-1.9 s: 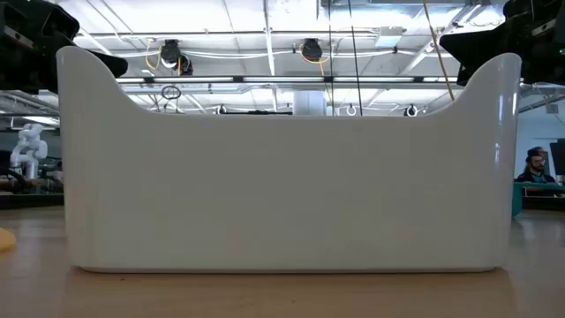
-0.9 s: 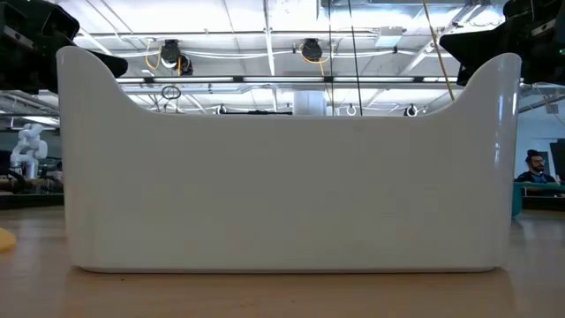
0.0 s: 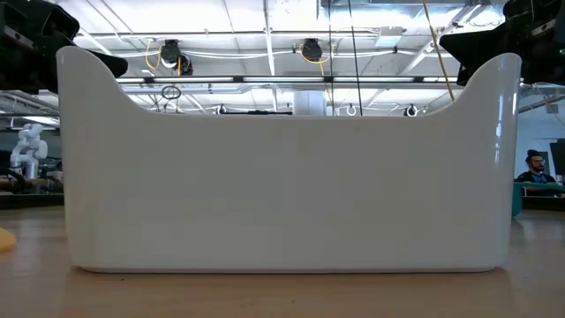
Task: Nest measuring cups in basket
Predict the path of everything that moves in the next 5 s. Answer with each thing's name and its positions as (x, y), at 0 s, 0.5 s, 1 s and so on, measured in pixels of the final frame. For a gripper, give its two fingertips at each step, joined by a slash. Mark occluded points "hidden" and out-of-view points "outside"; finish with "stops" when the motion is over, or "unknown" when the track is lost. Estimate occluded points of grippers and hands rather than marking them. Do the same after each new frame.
robot's left gripper: (126, 66)/(123, 64) (126, 66)/(123, 64) (126, 66)/(123, 64) (126, 66)/(123, 64) (126, 66)/(123, 64) (128, 57)/(125, 54) (150, 69)/(149, 66) (192, 91)/(192, 89) (240, 112)/(239, 103) (270, 155)/(271, 150) (269, 191)/(271, 189)

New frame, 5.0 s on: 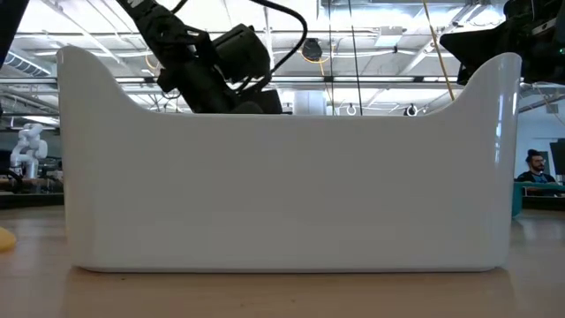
robot's left gripper: (269, 191)/(271, 189) (274, 175)/(274, 175) (286, 126)/(286, 126) (279, 163)/(279, 163) (279, 167)/(282, 167) (269, 148)/(276, 146) (181, 126)/(182, 124) (101, 178)/(102, 177) (112, 192)/(113, 190) (136, 168)/(136, 167) (212, 87)/(212, 87)

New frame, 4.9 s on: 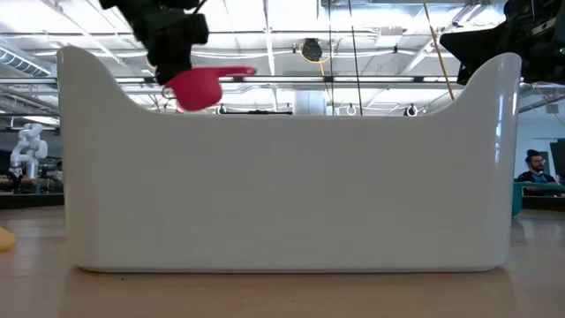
pink measuring cup: (200, 87) (260, 73) hidden hidden hidden hidden hidden hidden hidden hidden hidden
robot's left gripper: (201, 95)/(201, 95) (260, 82)/(260, 82) (280, 133)/(280, 133) (282, 151)/(282, 151) (283, 162)/(282, 162) (279, 164)/(278, 164) (263, 87)/(263, 84) (245, 49)/(246, 45) (231, 66)/(232, 62) (230, 83)/(231, 79) (229, 86)/(230, 82)
robot's right gripper: (441, 45)/(441, 45) (442, 42)/(442, 42) (438, 46)/(438, 46) (434, 51)/(434, 51) (434, 51)/(434, 51) (436, 40)/(436, 40) (436, 34)/(436, 34) (415, 35)/(415, 35) (437, 89)/(437, 90) (479, 152)/(479, 159) (497, 188)/(498, 193)

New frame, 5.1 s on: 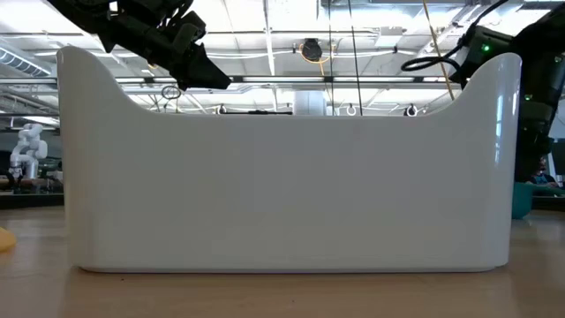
teal measuring cup: (518, 199) (445, 167) (371, 135) (298, 102) hidden hidden hidden hidden hidden hidden hidden
robot's left gripper: (229, 86)/(230, 82) (222, 96)/(223, 93) (223, 89)/(223, 84) (221, 89)/(222, 84) (220, 99)/(221, 94) (223, 97)/(223, 91) (223, 97)/(223, 91) (222, 99)/(222, 93) (223, 99)/(223, 92) (224, 97)/(223, 91) (228, 81)/(228, 75)
robot's right gripper: (498, 190)/(498, 193) (429, 138)/(429, 138) (337, 93)/(337, 93) (293, 109)/(293, 109) (279, 131)/(279, 131) (282, 156)/(282, 156) (281, 157)/(281, 157) (282, 159)/(283, 159) (296, 150)/(298, 150) (384, 148)/(385, 150) (406, 176)/(409, 177)

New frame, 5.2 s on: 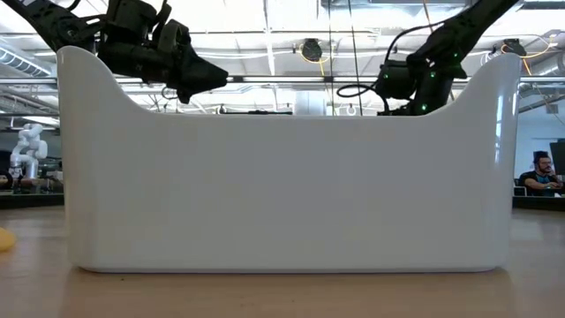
green measuring cup: hidden hidden hidden (326, 121) (322, 120) (316, 119) (309, 116) (294, 107) hidden hidden hidden
robot's left gripper: (228, 81)/(228, 75) (228, 82)/(228, 76) (228, 84)/(227, 78) (228, 85)/(228, 80) (228, 83)/(228, 75) (230, 68)/(230, 60) (229, 69)/(229, 61) (225, 74)/(226, 68) (224, 76)/(226, 69) (224, 81)/(225, 74) (225, 81)/(226, 74)
robot's right gripper: (405, 179)/(408, 180) (407, 196)/(410, 197) (401, 187)/(401, 187) (345, 132)/(345, 132) (322, 118)/(322, 118) (316, 117)/(316, 117) (318, 120)/(318, 120) (300, 111)/(300, 111) (284, 134)/(284, 134) (286, 147)/(286, 148) (286, 162)/(287, 162)

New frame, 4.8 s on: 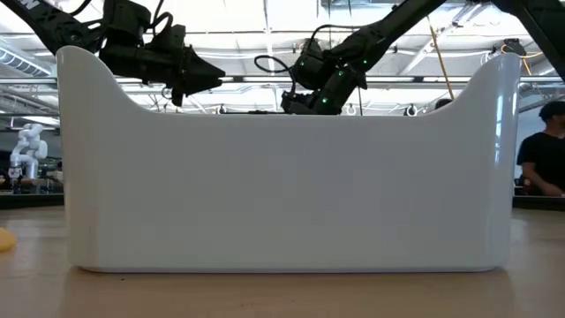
robot's left gripper: (224, 81)/(226, 74) (225, 84)/(226, 77) (226, 83)/(228, 76) (176, 145)/(179, 145) (163, 185)/(165, 186) (154, 201)/(154, 203) (210, 153)/(211, 153) (284, 100)/(285, 100) (301, 130)/(301, 130) (292, 157)/(293, 157) (290, 157)/(296, 152)
robot's right gripper: (287, 161)/(287, 162) (286, 160)/(288, 162) (299, 111)/(301, 115) (321, 77)/(323, 82) (334, 82)/(336, 88) (334, 86)/(337, 92) (334, 87)/(337, 92) (337, 94)/(342, 99) (338, 95)/(344, 100) (339, 98)/(344, 102) (339, 100)/(345, 104)

